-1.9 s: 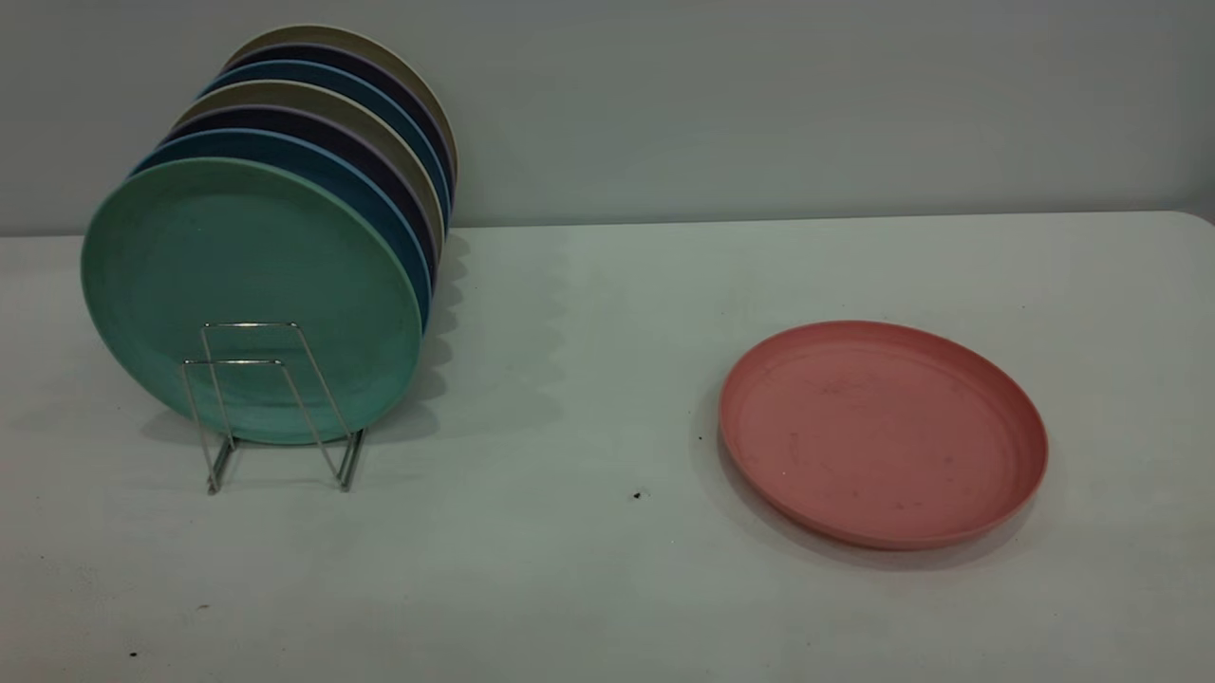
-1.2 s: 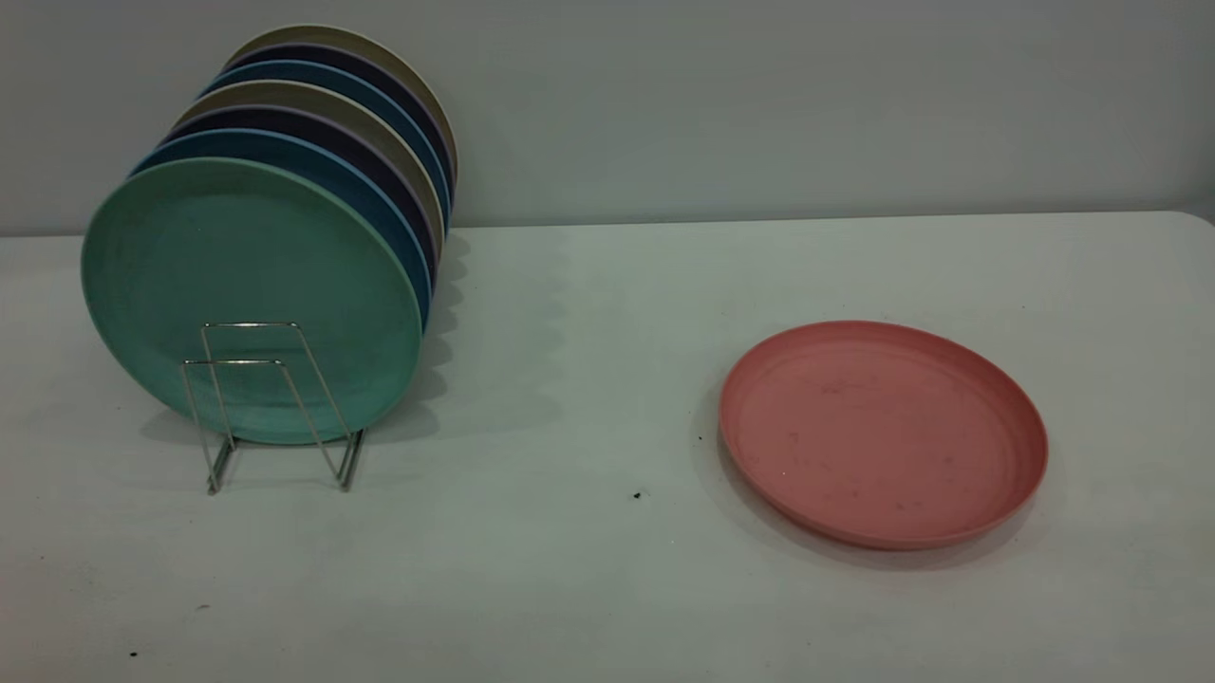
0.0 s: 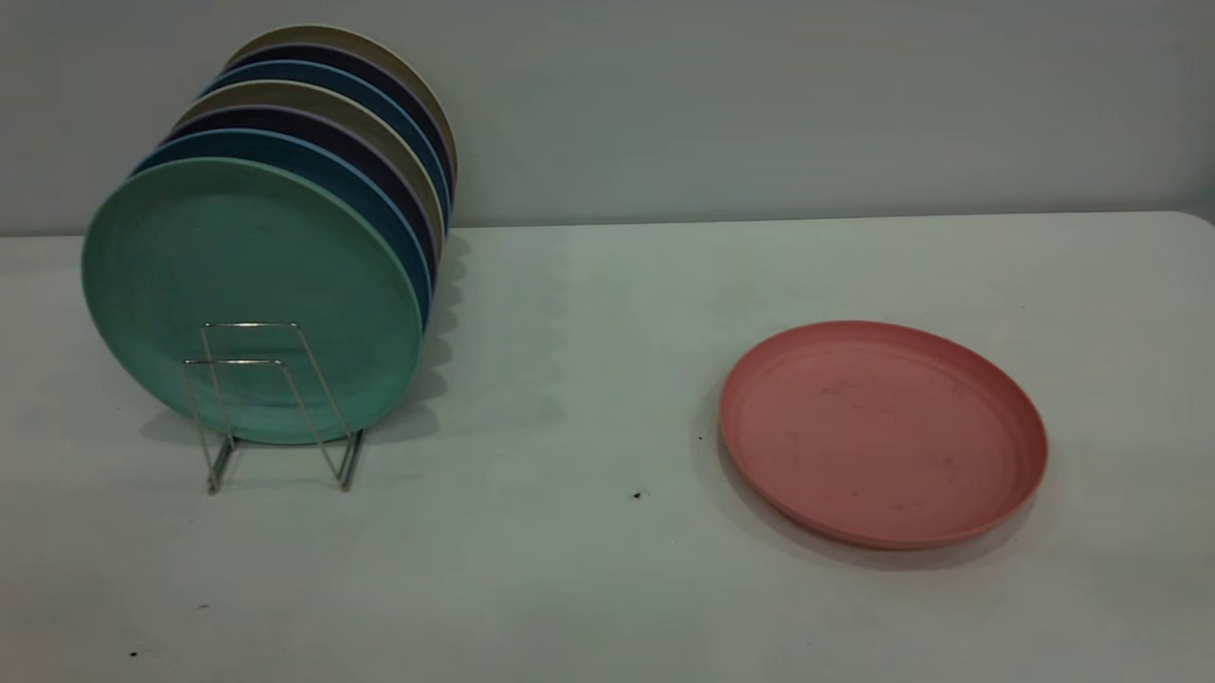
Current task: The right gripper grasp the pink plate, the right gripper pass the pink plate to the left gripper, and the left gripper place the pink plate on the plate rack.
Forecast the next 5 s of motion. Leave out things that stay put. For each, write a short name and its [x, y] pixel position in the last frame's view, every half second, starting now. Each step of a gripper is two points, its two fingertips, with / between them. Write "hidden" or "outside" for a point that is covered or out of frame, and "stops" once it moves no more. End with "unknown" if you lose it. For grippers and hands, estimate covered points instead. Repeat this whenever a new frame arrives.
pink plate: [883, 434] [883, 434] [883, 434] [883, 434] [877, 432] [872, 430] [835, 385] [736, 346] [664, 323] [637, 297] [587, 244]
left gripper: outside outside outside [480, 254]/[410, 264] [492, 264]/[422, 274] [505, 274]/[435, 284] [520, 247]/[449, 262] [547, 229]/[477, 250] [571, 255]/[502, 269] [554, 263]/[503, 263] [505, 213]/[467, 213]
right gripper: outside outside outside [1025, 357]/[1092, 406] [999, 395]/[1054, 442] [972, 436]/[1014, 480] [942, 427]/[972, 451] [861, 401]/[889, 411] [794, 383]/[823, 397] [798, 330]/[824, 355] [854, 188]/[873, 236]

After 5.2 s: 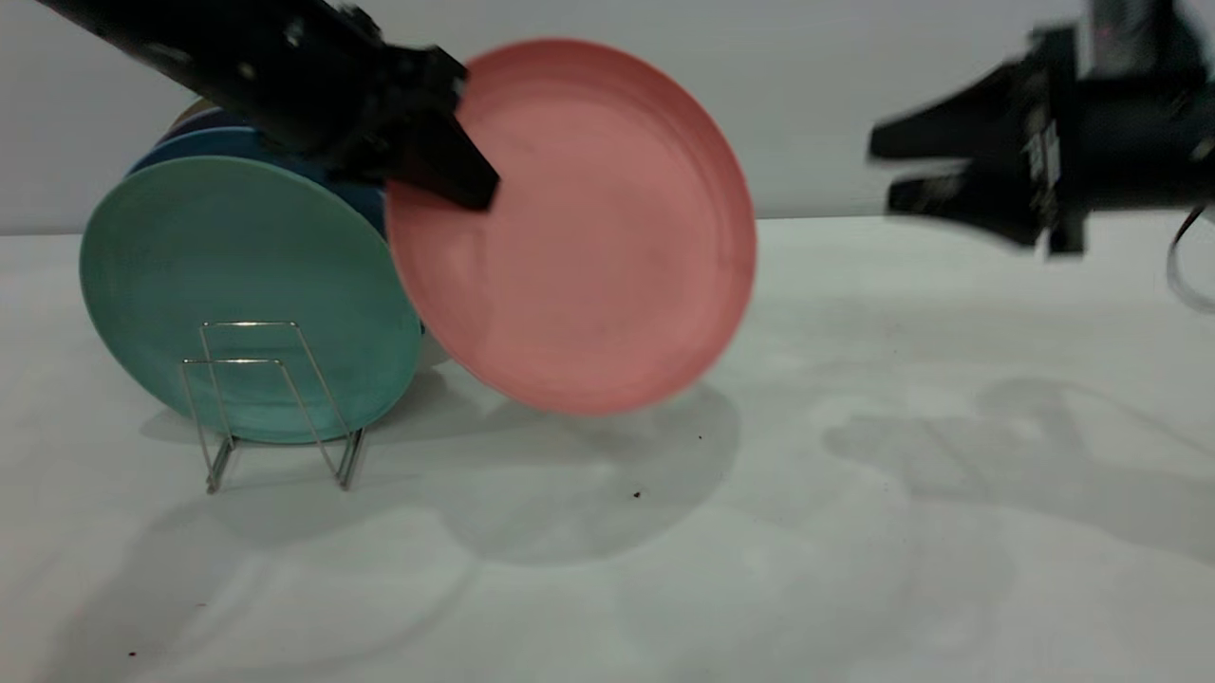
pink plate: [571, 228] [268, 63] [121, 80] [134, 154] [149, 156] [155, 170] [163, 219] [179, 284] [204, 341] [211, 349] [211, 349]
left gripper: [490, 197]/[456, 197] outside outside [97, 66]/[80, 63] [105, 54]/[88, 50] [112, 75]/[94, 72] [130, 132]/[113, 126] [151, 194]/[142, 177] [142, 206]/[157, 155] [104, 144]/[118, 85] outside
right gripper: [871, 142]/[888, 197] [966, 40]/[980, 99] [970, 40]/[983, 99] [969, 62]/[982, 119] [968, 71]/[981, 128] [968, 72]/[981, 129] [968, 72]/[981, 129] [968, 72]/[981, 129] [969, 69]/[982, 126] [970, 51]/[983, 112] outside

